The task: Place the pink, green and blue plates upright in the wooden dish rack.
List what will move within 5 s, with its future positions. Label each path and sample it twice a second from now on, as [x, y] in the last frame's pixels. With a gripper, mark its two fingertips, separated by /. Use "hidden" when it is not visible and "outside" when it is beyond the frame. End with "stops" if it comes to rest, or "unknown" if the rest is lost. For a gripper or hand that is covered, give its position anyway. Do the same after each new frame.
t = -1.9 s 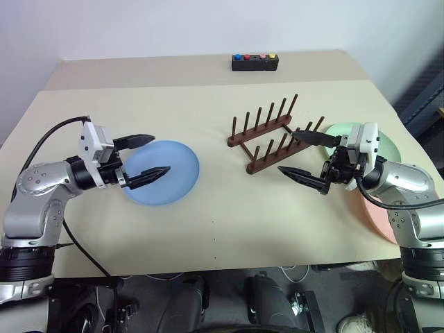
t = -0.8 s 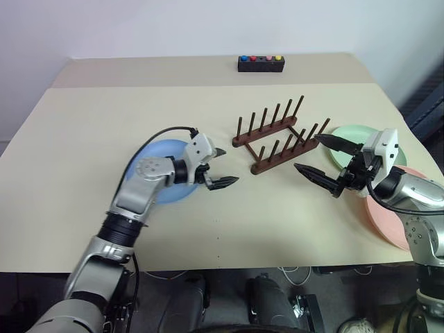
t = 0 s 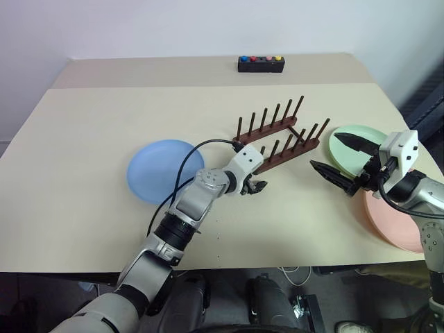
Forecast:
wooden dish rack: [278, 137] [290, 129] [290, 129] [291, 129] [289, 127] [286, 122] [283, 118] [281, 143] [282, 161] [283, 167] [283, 167]
left gripper: [250, 158]/[268, 182] [253, 166]/[257, 170] [259, 160]/[270, 171] [265, 154]/[282, 173] [267, 149]/[283, 167] [263, 149]/[274, 161] [259, 149]/[265, 155] [249, 168]/[254, 176] [245, 177]/[250, 193] [244, 178]/[252, 207] [237, 173]/[238, 175]
right gripper: [334, 134]/[309, 161] [334, 135]/[309, 162] [334, 134]/[309, 161] [333, 133]/[308, 160] [334, 133]/[310, 161] [341, 134]/[317, 161] [347, 134]/[324, 162] [354, 155]/[335, 185] [360, 168]/[343, 200] [362, 171]/[345, 203] [348, 166]/[333, 198]

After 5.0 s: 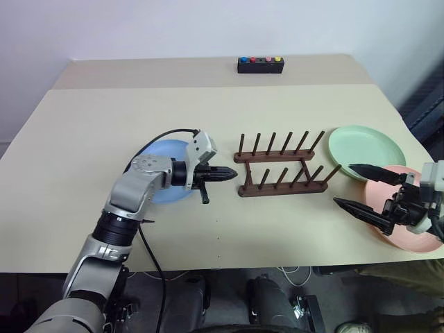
wooden dish rack: [283, 167] [283, 167] [283, 167] [279, 152] [273, 135] [272, 132] [271, 130] [276, 131] stops
pink plate: [409, 210] [409, 210] [409, 210] [408, 209] [405, 207] [403, 207] [401, 206] [407, 209] [409, 210] [409, 209] [397, 198]
green plate: [368, 153] [368, 153] [368, 153] [368, 153] [365, 153] [363, 152] [361, 151] [367, 154] [368, 154] [368, 154] [365, 142]
left gripper: [237, 173]/[238, 175] [239, 212]/[240, 214] [250, 212]/[250, 214] [250, 178]/[253, 180] [243, 159]/[245, 161] [237, 156]/[241, 165] [230, 153]/[238, 170] [217, 146]/[224, 178] [222, 153]/[223, 191] [224, 159]/[225, 198] [224, 156]/[226, 195]
right gripper: [348, 166]/[333, 198] [312, 198]/[311, 200] [303, 200]/[302, 202] [291, 175]/[290, 177] [287, 155]/[285, 157] [294, 149]/[289, 160] [302, 143]/[293, 163] [358, 166]/[339, 195] [374, 195]/[355, 220] [376, 216]/[367, 228] [376, 219]/[372, 223]

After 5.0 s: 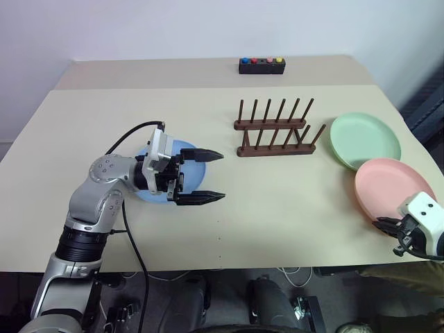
pink plate: [397, 198] [394, 157] [373, 73] [335, 71] [327, 87] [321, 99] [318, 104] stops
green plate: [365, 142] [365, 143] [365, 143] [365, 142] [365, 142] [365, 142] [365, 142] [361, 139] [361, 140] [373, 128] [375, 25]
left gripper: [224, 156]/[226, 195] [221, 152]/[225, 190] [216, 141]/[223, 177] [206, 142]/[217, 179] [206, 142]/[218, 180] [206, 144]/[219, 181] [210, 146]/[222, 184] [241, 148]/[259, 180] [256, 151]/[275, 179] [260, 150]/[279, 178] [235, 132]/[254, 160]
right gripper: [376, 219]/[372, 223] [382, 176]/[379, 179] [388, 76]/[386, 79] [355, 68]/[352, 70] [346, 81]/[343, 82] [337, 89]/[334, 90] [367, 64]/[362, 64] [381, 121]/[356, 142] [355, 148]/[339, 163] [357, 135]/[352, 140] [390, 26]/[388, 27]

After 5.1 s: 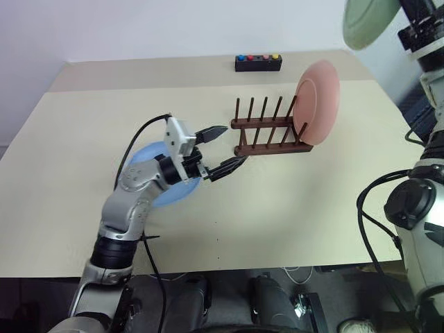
pink plate: [316, 103] [325, 104] [332, 105] [334, 106] [334, 106] [333, 106] [332, 106] [336, 107] [334, 106] [338, 107] [326, 102]
green plate: [375, 0] [337, 36] [305, 69] [300, 78] [287, 104] [286, 104] [285, 104] [289, 105] [287, 104] [290, 105] [280, 101]
blue plate: [164, 173] [165, 172] [165, 171] [165, 171] [165, 171] [164, 171] [164, 171] [166, 171] [164, 171] [170, 169] [173, 101]
left gripper: [228, 128]/[248, 156] [216, 138]/[235, 167] [207, 146]/[225, 176] [209, 147]/[227, 176] [210, 146]/[228, 176] [187, 141]/[206, 167] [151, 125]/[175, 143] [128, 150]/[131, 148] [134, 161]/[148, 161] [141, 164]/[145, 162] [137, 103]/[140, 101]
right gripper: [398, 0]/[395, 0] [356, 28]/[353, 29] [319, 54]/[316, 56] [313, 63]/[310, 65] [295, 90]/[291, 91] [299, 97]/[294, 117] [294, 108]/[292, 146] [276, 119]/[276, 156] [276, 121]/[274, 155] [279, 119]/[275, 153] [261, 117]/[255, 162]

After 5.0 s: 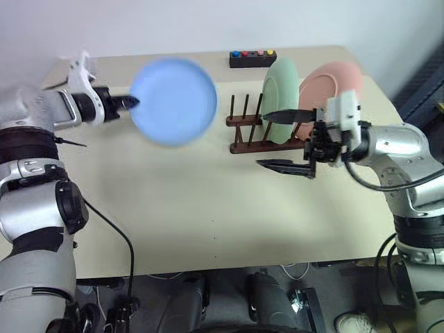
green plate: [280, 101] [284, 103] [282, 102] [282, 102] [280, 102] [279, 102] [282, 102] [283, 102] [287, 105] [292, 107] [294, 108]
blue plate: [173, 101] [167, 41] [192, 44] [206, 44] [260, 0] [250, 17] [245, 69] [255, 74] [253, 84] [251, 94] [250, 104]
left gripper: [137, 103]/[140, 101] [132, 71]/[135, 69] [149, 69]/[153, 67] [162, 65]/[170, 58] [128, 78]/[155, 77] [145, 101]/[171, 119] [155, 123]/[176, 149] [157, 123]/[178, 148] [160, 122]/[180, 148] stops
right gripper: [261, 117]/[255, 162] [200, 103]/[205, 144] [202, 86]/[205, 114] [207, 96]/[210, 103] [237, 15]/[228, 22] [269, 11]/[265, 12] [253, 58]/[251, 59] [263, 63]/[259, 65] [263, 65]/[252, 71] [263, 67]/[245, 77] [263, 62]/[244, 76]

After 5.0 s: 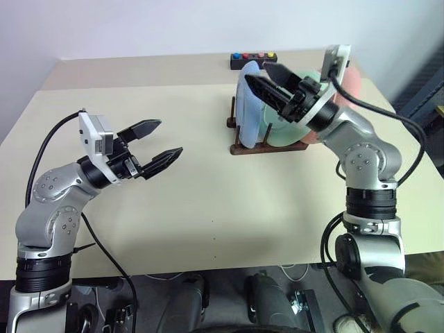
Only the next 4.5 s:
pink plate: [327, 103] [327, 103] [327, 103] [327, 103] [327, 103] [327, 103] [331, 105] [324, 103] [316, 102] [314, 101]
green plate: [294, 108] [294, 108] [294, 108] [294, 108] [294, 108] [284, 103] stops
left gripper: [162, 121]/[183, 148] [163, 122]/[183, 149] [159, 126]/[176, 155] [169, 129]/[185, 159] [176, 129]/[191, 160] [171, 132]/[187, 162] stops
right gripper: [263, 62]/[244, 76] [287, 55]/[266, 68] [334, 92]/[311, 113] [326, 117]/[312, 129] [315, 133]/[313, 136] [302, 103]/[300, 106] [333, 68]/[331, 71] [342, 69]/[339, 72] [350, 70]/[348, 73] [359, 71]/[357, 74]

